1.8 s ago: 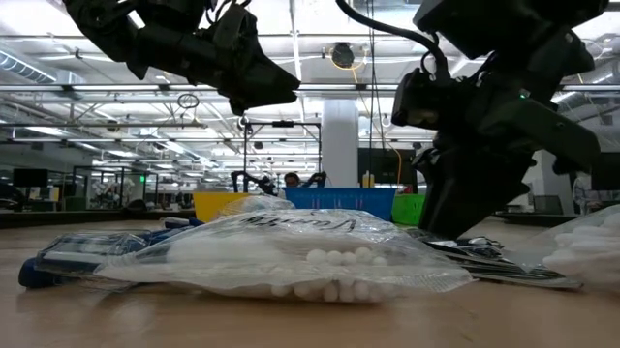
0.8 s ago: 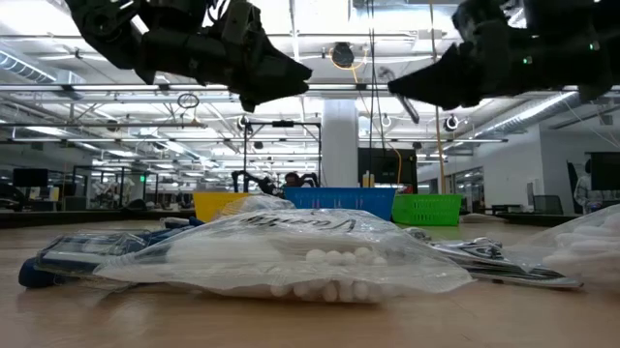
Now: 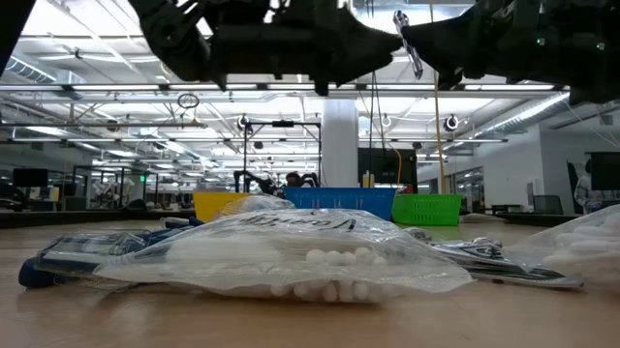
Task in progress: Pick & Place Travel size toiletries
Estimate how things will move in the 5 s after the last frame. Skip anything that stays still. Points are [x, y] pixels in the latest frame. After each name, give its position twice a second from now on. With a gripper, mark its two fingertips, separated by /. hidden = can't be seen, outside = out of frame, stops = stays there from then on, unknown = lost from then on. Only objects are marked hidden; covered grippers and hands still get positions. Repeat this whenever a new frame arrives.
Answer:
small silver toothpaste tube: [409, 44] [410, 40] [410, 39] [383, 38] [357, 37] [303, 62] [239, 128] [224, 182] hidden hidden hidden
robot's left gripper: [393, 55]/[401, 42] [413, 61]/[423, 47] [416, 56]/[420, 50] [416, 54]/[417, 52] [403, 42]/[404, 40] [292, 61]/[293, 60] [235, 128]/[236, 128] [231, 179]/[233, 178] [230, 185]/[242, 179] [266, 128]/[272, 118] [273, 113]/[278, 101]
robot's right gripper: [397, 49]/[395, 52] [399, 41]/[397, 44] [399, 42]/[397, 45] [399, 45]/[395, 51] [412, 52]/[403, 72] [436, 83]/[430, 98] [450, 90]/[441, 106] [447, 94]/[440, 109] [447, 93]/[440, 108] [433, 101]/[419, 116] [429, 223]/[396, 224]

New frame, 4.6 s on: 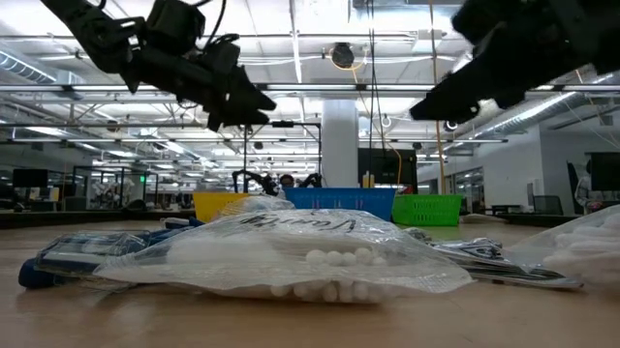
small silver toothpaste tube: [405, 237] [405, 237] [405, 237] [396, 176] [386, 52] [392, 3] hidden hidden hidden hidden [316, 64]
robot's left gripper: [270, 119]/[276, 107] [273, 113]/[279, 101] [274, 113]/[279, 100] [274, 113]/[279, 99] [280, 98]/[284, 84] [307, 30]/[307, 13] outside outside outside outside [325, 67]/[327, 67]
robot's right gripper: [421, 119]/[404, 132] [423, 236]/[392, 236] [415, 271]/[397, 266] [416, 212]/[411, 211] [388, 76]/[386, 78] [396, 15]/[393, 18] [391, 22]/[389, 25] [391, 24]/[388, 27] [391, 24]/[388, 27] [385, 74]/[381, 86] [419, 99]/[415, 109]

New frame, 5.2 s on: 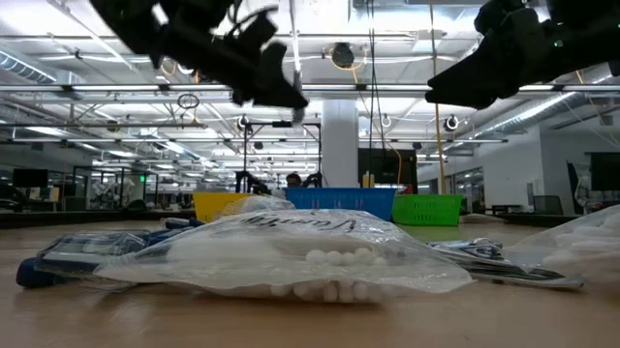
small silver toothpaste tube: [297, 99] [246, 168] [224, 189] hidden hidden hidden hidden hidden hidden hidden hidden
small silver toothpaste tube: hidden hidden hidden hidden hidden hidden hidden [449, 235] [471, 236] [467, 237] [425, 165]
robot's left gripper: [303, 106]/[305, 105] [251, 155]/[254, 154] [225, 179]/[234, 176] [228, 179]/[243, 173] [266, 105]/[270, 92] [268, 93]/[271, 78] [268, 94]/[271, 79] [267, 98]/[270, 83] [265, 104]/[268, 90] stops
robot's right gripper: [424, 97]/[420, 108] [424, 99]/[420, 110] [424, 99]/[420, 110] [424, 99]/[420, 110] [401, 119]/[387, 129] [359, 212]/[334, 205] [363, 262]/[341, 248] [423, 211]/[390, 214] [488, 250]/[454, 243] [497, 274]/[480, 268] [461, 228]/[456, 228]

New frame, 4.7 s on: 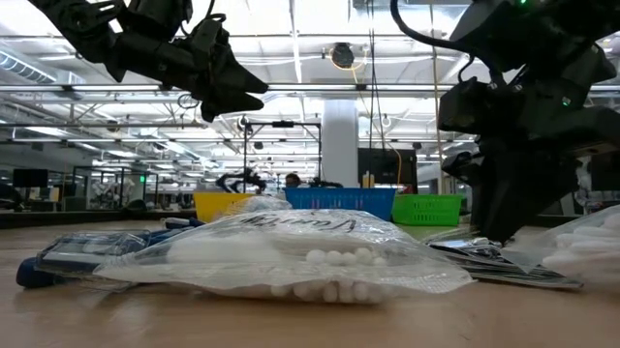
small silver toothpaste tube: [465, 238] [399, 117] [388, 69] [387, 36] [386, 10] [386, 10] [387, 10] [329, 69] [271, 129] [225, 177] hidden
robot's left gripper: [265, 104]/[268, 90] [265, 104]/[268, 90] [285, 78]/[284, 65] [339, 23]/[339, 7] [388, 9]/outside [395, 5]/outside [396, 2]/outside [332, 35]/[333, 34] [240, 139]/[242, 139] [228, 175]/[236, 172] [242, 166]/[252, 160]
robot's right gripper: [492, 273]/[486, 271] [407, 141]/[403, 142] [365, 41]/[363, 44] [383, 35]/[381, 38] [383, 35]/[381, 38] [383, 38]/[380, 41] [381, 51]/[373, 60] [392, 81]/[386, 96] [404, 76]/[397, 93] [403, 76]/[396, 94] [403, 83]/[396, 104]

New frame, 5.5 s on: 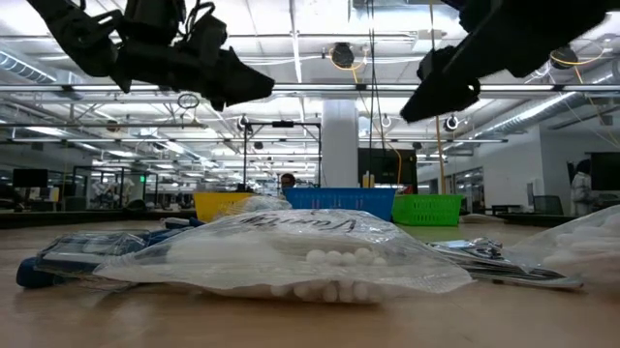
small silver toothpaste tube: [470, 248] hidden [421, 239] [416, 238] [409, 222] [402, 197] [395, 171] [394, 129] [396, 76] [398, 23] [398, 25]
flat black packets: [502, 266] [489, 267] hidden hidden hidden hidden hidden hidden hidden hidden hidden
robot's left gripper: [272, 91]/[274, 84] [269, 98]/[274, 88] [270, 100]/[275, 89] [267, 111]/[272, 102] [266, 114]/[271, 105] [266, 115]/[271, 106] [266, 116]/[271, 106] [267, 112]/[272, 101] [316, 80]/[317, 73] [376, 19]/[381, 4] [381, 18]/[383, 1]
robot's right gripper: [437, 109]/[400, 138] [454, 286]/[405, 265] [420, 263]/[400, 238] [425, 210]/[401, 193] [423, 255]/[400, 238] [443, 276]/[427, 267] [433, 252]/[430, 251] [382, 83]/[380, 85] [384, 55]/[382, 57] [393, 48]/[390, 50] [392, 49]/[390, 52]

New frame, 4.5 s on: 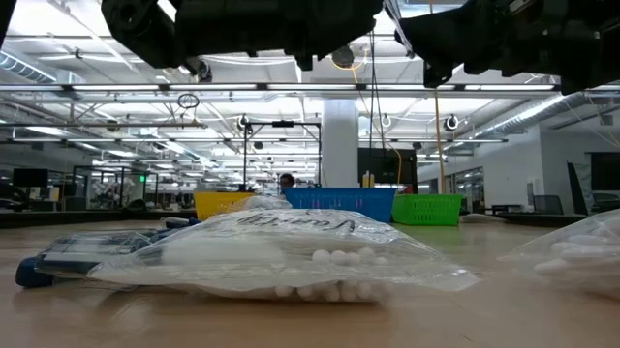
small silver toothpaste tube: [398, 23] [398, 25] [398, 28] [398, 30] [349, 42] [283, 94] [239, 160] hidden hidden hidden hidden
small silver toothpaste tube: hidden hidden hidden hidden hidden hidden hidden hidden hidden [407, 238] [444, 242]
robot's left gripper: [376, 19]/[381, 4] [381, 18]/[383, 1] [399, 26]/[404, 9] [404, 17]/[406, 11] [386, 8]/[387, 5] [276, 116]/[279, 115] [240, 166]/[246, 164] [244, 156]/[261, 150] [274, 127]/[289, 113] stops
robot's right gripper: [393, 48]/[390, 50] [392, 49]/[390, 52] [392, 49]/[389, 52] [392, 53]/[390, 55] [400, 88]/[387, 103] [417, 88]/[406, 105] [417, 88]/[406, 104] [414, 96]/[398, 111] [351, 226]/[338, 219] [394, 238]/[376, 247] [449, 253]/[408, 249]

